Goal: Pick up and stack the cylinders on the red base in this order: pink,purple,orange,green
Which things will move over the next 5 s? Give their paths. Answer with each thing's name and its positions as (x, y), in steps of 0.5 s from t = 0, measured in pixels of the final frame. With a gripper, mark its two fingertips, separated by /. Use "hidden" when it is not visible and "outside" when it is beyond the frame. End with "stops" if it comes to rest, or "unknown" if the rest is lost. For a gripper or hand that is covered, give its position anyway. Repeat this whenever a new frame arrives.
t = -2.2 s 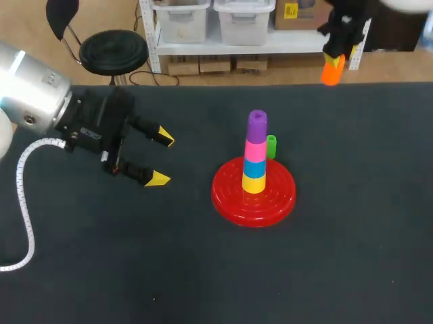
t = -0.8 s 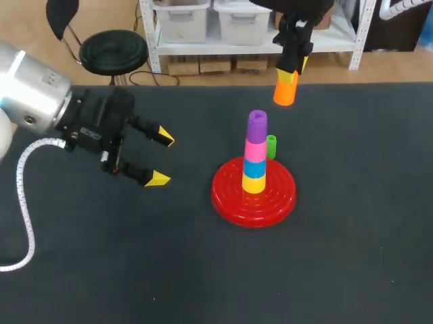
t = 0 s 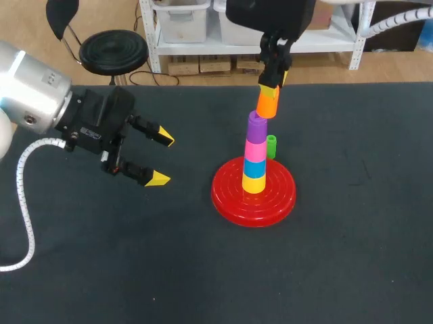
orange cylinder: (268, 101) (262, 100) (262, 100) (261, 99) (259, 101) (260, 97) (262, 97) (260, 101) (259, 99) (260, 104) (258, 101)
robot's right gripper: (271, 95)/(277, 86) (264, 94)/(270, 85) (264, 94)/(270, 86) (262, 93)/(268, 85) (261, 95)/(267, 87) (261, 92)/(266, 84) (263, 92)/(269, 83) (262, 97)/(268, 88) (261, 93)/(267, 84) (261, 98)/(267, 89) (258, 96)/(265, 87)

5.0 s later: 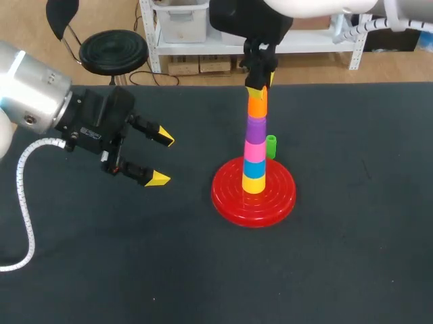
robot's right gripper: (258, 96)/(265, 87) (259, 99)/(265, 90) (259, 97)/(265, 88) (259, 97)/(266, 87) (260, 102)/(266, 93) (258, 104)/(264, 95) (258, 103)/(264, 94) (256, 95)/(274, 71) (283, 79)/(311, 55) (283, 86)/(310, 66) (273, 106)/(297, 86)

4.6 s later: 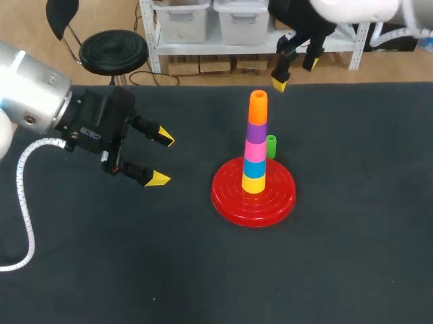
robot's right gripper: (281, 89)/(307, 69) (272, 108)/(296, 88) (270, 120)/(293, 101) (263, 136)/(284, 116) (263, 145)/(283, 126) (262, 148)/(282, 128) (262, 150)/(281, 131) (262, 152)/(281, 132) (262, 155)/(282, 135) (269, 150)/(276, 143) (271, 149)/(276, 144)

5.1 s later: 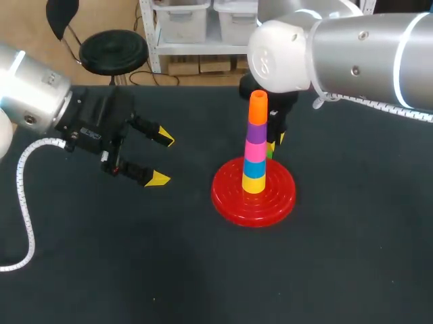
green cylinder: (268, 148) (266, 148) (266, 148) (267, 148) (267, 148) (267, 148) (267, 148) (267, 148) (269, 145) (276, 137) (297, 112)
robot's right gripper: (271, 148)/(276, 143) (275, 143)/(275, 143) (272, 146)/(280, 139) (265, 151)/(287, 133) (259, 153)/(280, 133) (259, 154)/(280, 135) (264, 154)/(277, 142) (268, 152)/(274, 146) (270, 148)/(276, 143) (275, 140)/(282, 135) (300, 114)/(308, 109)

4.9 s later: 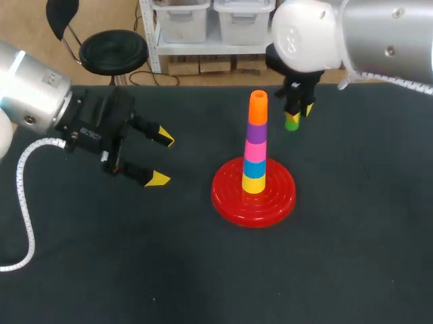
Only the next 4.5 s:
green cylinder: (293, 119) (313, 80) (301, 68) (288, 61) (273, 74) (261, 85) (262, 86) (262, 88) (261, 86) (260, 84)
robot's right gripper: (295, 121)/(302, 116) (316, 81)/(325, 75) (317, 45)/(325, 39) (293, 61)/(301, 53) (279, 78)/(284, 70) (266, 84)/(272, 76) (268, 84)/(274, 76) (268, 87)/(274, 79) (267, 86)/(273, 79) (261, 84)/(272, 69)

